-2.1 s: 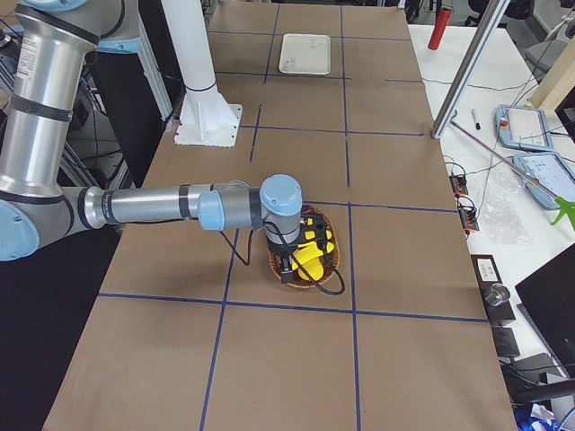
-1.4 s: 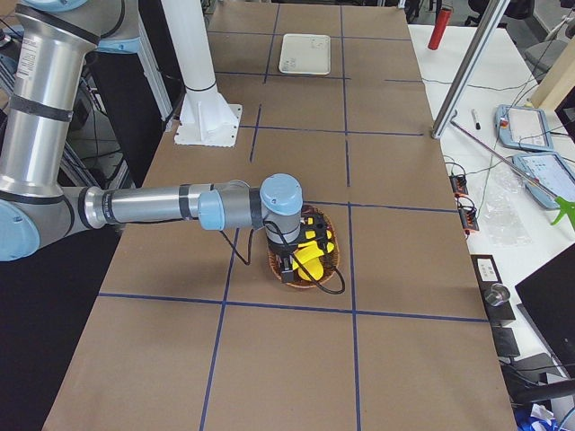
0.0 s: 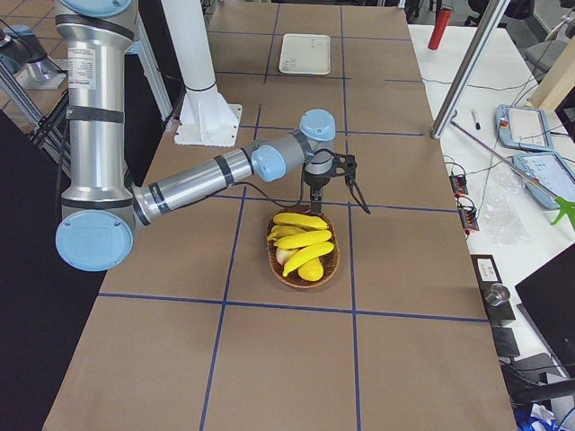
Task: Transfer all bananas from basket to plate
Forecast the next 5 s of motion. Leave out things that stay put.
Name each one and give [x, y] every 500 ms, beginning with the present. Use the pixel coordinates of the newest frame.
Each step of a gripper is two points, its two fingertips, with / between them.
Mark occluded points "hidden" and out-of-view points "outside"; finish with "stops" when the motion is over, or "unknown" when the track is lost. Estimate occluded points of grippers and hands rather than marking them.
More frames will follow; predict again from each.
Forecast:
yellow banana: [301, 220] [301, 220] [301, 220] [301, 220] [301, 220] [303, 207] [305, 193] [310, 177] [323, 147] [320, 131] [316, 116]
robot's left gripper: outside outside outside outside outside outside outside outside outside outside/[329, 0] [333, 8]/[326, 11]
robot's right gripper: [317, 188]/[316, 212] [317, 196]/[314, 219] [313, 203]/[310, 226] [311, 209]/[308, 229] [311, 212]/[308, 228] [310, 215]/[309, 225] [310, 194]/[309, 204] [319, 175]/[318, 185] [331, 143]/[329, 153] [330, 123]/[328, 133] [324, 111]/[322, 120]

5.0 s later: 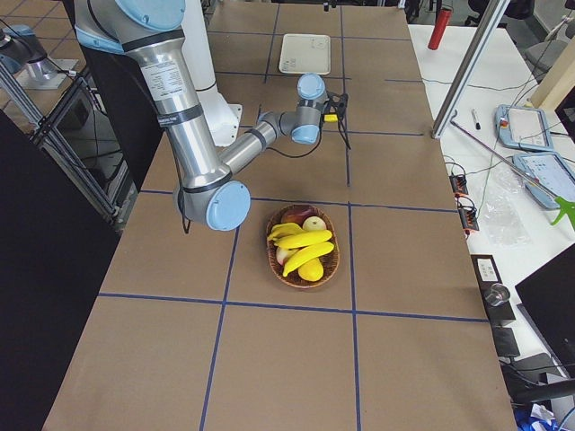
yellow banana: [316, 117] [308, 103] [307, 94] [307, 86] [306, 81] [305, 78] [304, 76] [304, 76] [304, 76] [306, 74] [313, 65]
robot's left gripper: [333, 8]/[326, 11] [332, 21]/[324, 21] [319, 46]/[308, 43] [314, 54]/[300, 49] [309, 65]/[294, 60] [303, 72]/[289, 66] [303, 75]/[288, 69] [301, 75]/[289, 71] [298, 75]/[291, 73] [298, 74]/[292, 72] [308, 69]/[303, 68]
robot's right gripper: [324, 111]/[322, 121] [320, 97]/[318, 106] [324, 87]/[321, 96] [325, 78]/[323, 87] [319, 73]/[317, 82] [318, 70]/[316, 78] [318, 68]/[316, 77] [318, 69]/[316, 77] [318, 69]/[316, 78] [322, 64]/[316, 82] [326, 65]/[320, 85]

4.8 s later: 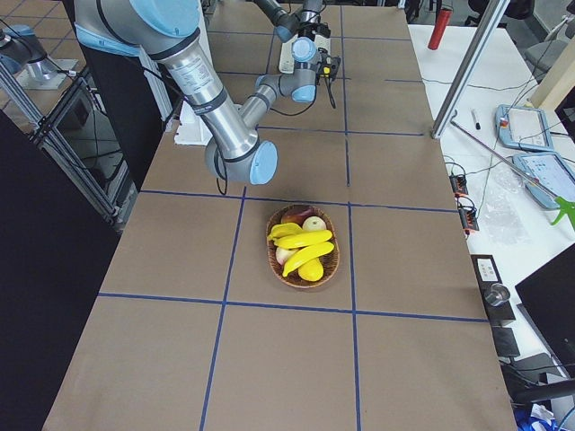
yellow banana: [309, 71] [322, 54] [328, 40] [318, 36] [312, 35] [309, 37] [305, 39] stops
robot's left gripper: [302, 72]/[297, 70] [321, 57]/[318, 57] [321, 44]/[319, 45] [308, 41]/[307, 43] [303, 36]/[301, 39] [301, 37]/[299, 40] [299, 40]/[296, 43] [299, 40]/[294, 44] [311, 26]/[305, 33] [320, 20]/[317, 27] [321, 27]/[319, 32]
robot's right gripper: [324, 62]/[318, 83] [328, 75]/[322, 95] [328, 90]/[323, 108] [330, 95]/[325, 112] [330, 98]/[325, 115] [330, 100]/[325, 117] [330, 101]/[324, 117] [329, 101]/[324, 118] [331, 103]/[326, 120] [322, 125]/[322, 143] [302, 157]/[307, 176]

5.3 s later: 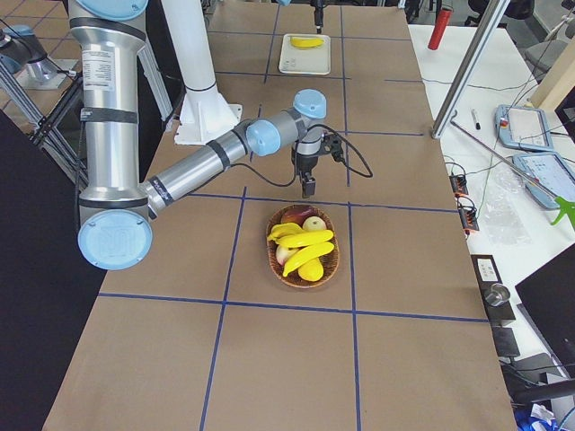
yellow banana: [304, 239] [305, 239] [305, 239] [305, 239] [305, 239] [305, 239] [305, 239] [306, 239] [306, 238] [306, 237] [313, 218]
robot's right gripper: [298, 174]/[305, 196] [294, 206]/[304, 229] [291, 221]/[301, 245] [292, 219]/[299, 243] [302, 225]/[307, 249] [303, 227]/[308, 251] [303, 226]/[308, 248] [302, 226]/[307, 248] [298, 229]/[303, 249] [298, 234]/[301, 246] [300, 224]/[303, 235]

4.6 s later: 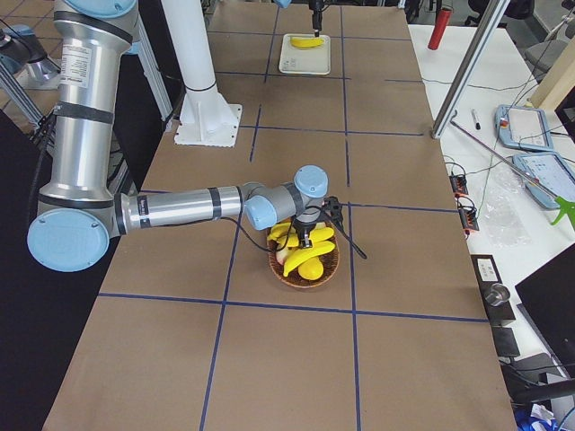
yellow banana: [306, 237] [314, 216] [321, 195] [324, 159] [328, 123] [328, 105] [327, 93] [324, 88] [321, 84] stops
robot's left gripper: [319, 31]/[317, 37] [319, 31]/[317, 37] [317, 32]/[315, 37] [320, 34]/[322, 37] [321, 43]/[327, 44] [322, 50]/[330, 49] [325, 60]/[336, 59] [325, 73]/[337, 72] [321, 78]/[332, 78] [322, 80]/[333, 80] [322, 83]/[332, 83]
robot's right gripper: [298, 234]/[301, 246] [300, 221]/[303, 233] [312, 192]/[315, 203] [321, 143]/[323, 154] [319, 114]/[320, 124] [318, 101]/[318, 111] [317, 90]/[316, 100] [312, 83]/[311, 93] [311, 81]/[310, 91] [309, 80]/[309, 90] [307, 78]/[306, 88]

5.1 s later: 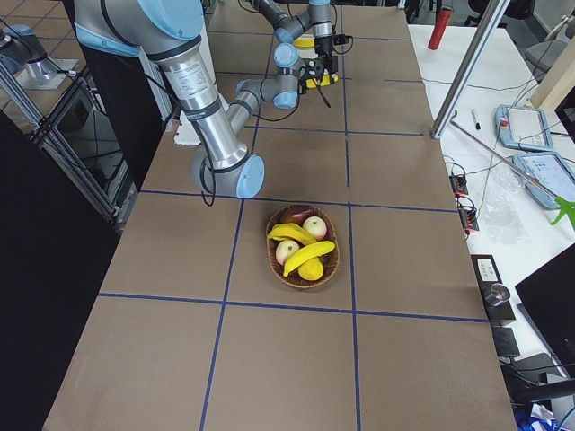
yellow banana: [318, 82] [318, 83] [318, 85] [318, 79] [317, 63] [315, 48] [310, 43] [306, 42] [304, 42] [305, 44] [306, 46]
robot's left gripper: [322, 83]/[332, 84] [324, 85]/[329, 85] [324, 84]/[329, 84] [327, 77]/[331, 77] [331, 54]/[335, 55] [322, 44]/[324, 45] [312, 41]/[313, 43] [306, 39]/[307, 42] stops
robot's right gripper: [307, 78]/[306, 88] [307, 78]/[306, 88] [308, 74]/[307, 91] [314, 75]/[312, 96] [321, 84]/[318, 104] [326, 98]/[324, 116] [330, 106]/[329, 124] stops

